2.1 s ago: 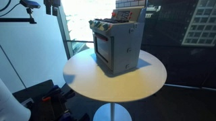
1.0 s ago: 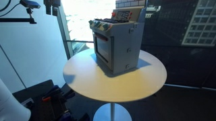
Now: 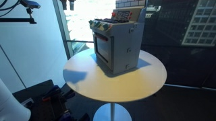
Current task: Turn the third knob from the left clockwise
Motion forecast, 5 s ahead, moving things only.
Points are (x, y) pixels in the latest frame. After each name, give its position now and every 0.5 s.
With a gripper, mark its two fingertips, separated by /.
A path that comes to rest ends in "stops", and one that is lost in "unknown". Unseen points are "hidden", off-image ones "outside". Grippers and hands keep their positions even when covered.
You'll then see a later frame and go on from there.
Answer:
gripper: (71, 11)/(65, 11) (80, 8)/(75, 9) (86, 8)/(81, 9) (87, 9)/(82, 10) (90, 12)/(85, 12) (93, 16)/(88, 16) (96, 19)/(91, 19) (97, 22)/(92, 21) (98, 22)/(94, 21) stops

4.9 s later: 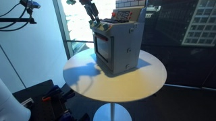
gripper: (99, 22)/(94, 21) (99, 22)/(95, 21) (99, 23)/(96, 22) (98, 23)/(97, 23) (98, 23)/(97, 23) (98, 23)/(98, 23) (98, 23)/(98, 23) (98, 23)/(98, 23) (98, 23)/(98, 23) (98, 24)/(98, 23) (98, 27)/(100, 21)

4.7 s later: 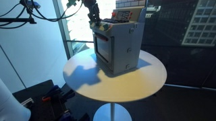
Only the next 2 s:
gripper: (98, 26)/(100, 22) (97, 27)/(99, 20) (91, 25)/(91, 21) (83, 20)/(81, 17) (78, 12)/(75, 12)

